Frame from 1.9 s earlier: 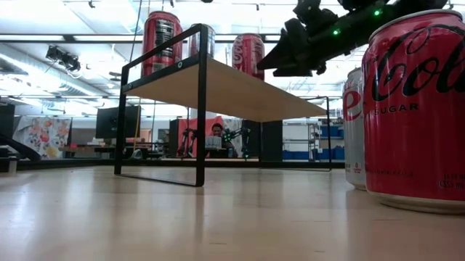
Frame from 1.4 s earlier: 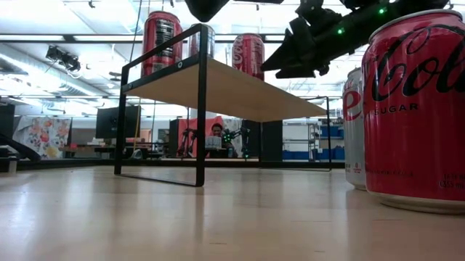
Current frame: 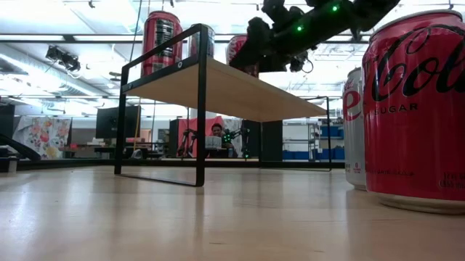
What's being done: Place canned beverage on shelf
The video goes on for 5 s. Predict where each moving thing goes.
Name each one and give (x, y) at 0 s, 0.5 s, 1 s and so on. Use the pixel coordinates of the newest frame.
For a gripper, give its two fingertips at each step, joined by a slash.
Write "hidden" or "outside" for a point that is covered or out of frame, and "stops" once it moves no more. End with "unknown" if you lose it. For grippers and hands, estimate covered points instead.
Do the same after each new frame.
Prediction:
robot's right gripper: (231, 64)/(250, 71) (241, 54)/(256, 63) (250, 71)/(267, 79) (236, 78)/(258, 86) (247, 74)/(267, 81) (249, 78)/(270, 85) (244, 67)/(266, 77) (251, 56)/(267, 69) (308, 31)/(310, 57) (343, 48)/(341, 68) (361, 63)/(359, 73)

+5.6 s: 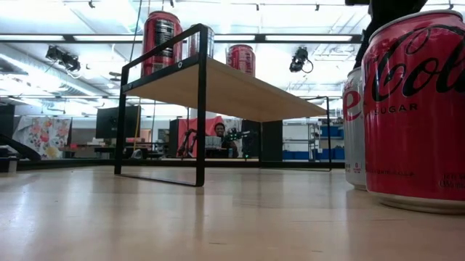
tall silver and blue can: hidden hidden hidden hidden hidden hidden hidden hidden (325, 32) (299, 33) (274, 34)
robot's right gripper: (356, 63)/(354, 75) (363, 81)/(346, 89) (379, 92)/(355, 98) (372, 92)/(355, 97) (364, 91)/(349, 95) (377, 89)/(351, 98) (394, 105)/(365, 110) (371, 72)/(350, 80) outside/(317, 18) outside (253, 12)/(245, 22)

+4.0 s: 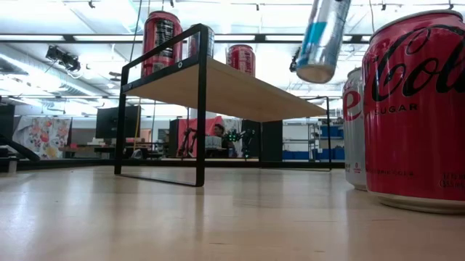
tall silver and blue can: (325, 32) (299, 33) (274, 34) (248, 35) (248, 37) (246, 41) stops
robot's right gripper: outside/(317, 18) outside (253, 12)/(245, 22) (251, 14)/(242, 25) (250, 12)/(241, 24) (247, 13)/(238, 27) (253, 12)/(243, 24) outside/(262, 11) (318, 1)/(306, 17) (372, 65)/(363, 71) (375, 93)/(371, 96)

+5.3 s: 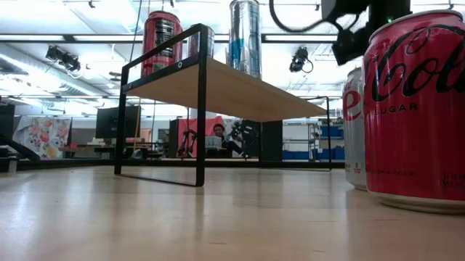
red soda can: hidden hidden hidden hidden (288, 44) (285, 52) (281, 59) (279, 61) stops
robot's right gripper: (389, 111)/(386, 112) (391, 128)/(390, 130) (379, 107)/(378, 110) (338, 49)/(340, 59) (288, 21)/(292, 37) (279, 42)/(285, 53) (276, 51)/(281, 62) (273, 53)/(280, 65) (277, 50)/(283, 62) (287, 45)/(292, 56) (297, 56)/(300, 62)

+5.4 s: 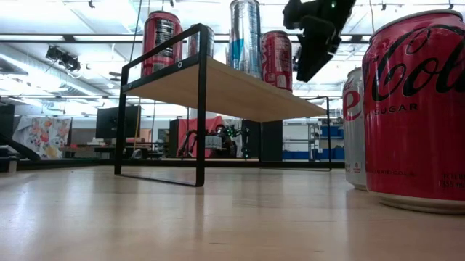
robot's right gripper: (298, 81)/(305, 83) (291, 87)/(299, 90) (356, 65)/(351, 80) (407, 47)/(386, 72) (434, 81)/(403, 95) outside/(432, 133) (441, 118)/(420, 123) (423, 120)/(402, 119) (394, 80)/(380, 83) (350, 49)/(347, 57) (301, 42)/(305, 47)

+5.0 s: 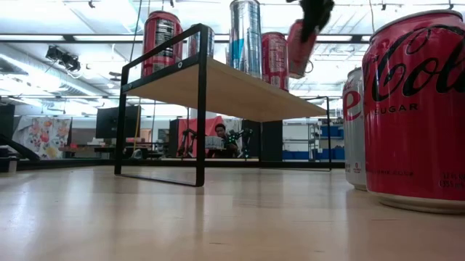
red soda can: (299, 49) (294, 59) (288, 69) (284, 73) (280, 75) (280, 75) (280, 75) hidden hidden hidden hidden
robot's right gripper: (301, 42)/(305, 47) (285, 66)/(288, 73) (286, 72)/(289, 80) (282, 73)/(285, 81) (281, 71)/(283, 80) (293, 61)/(295, 69) (297, 74)/(303, 79) (292, 86)/(304, 86) (280, 97)/(293, 99) (274, 96)/(285, 98) (276, 92)/(287, 93)

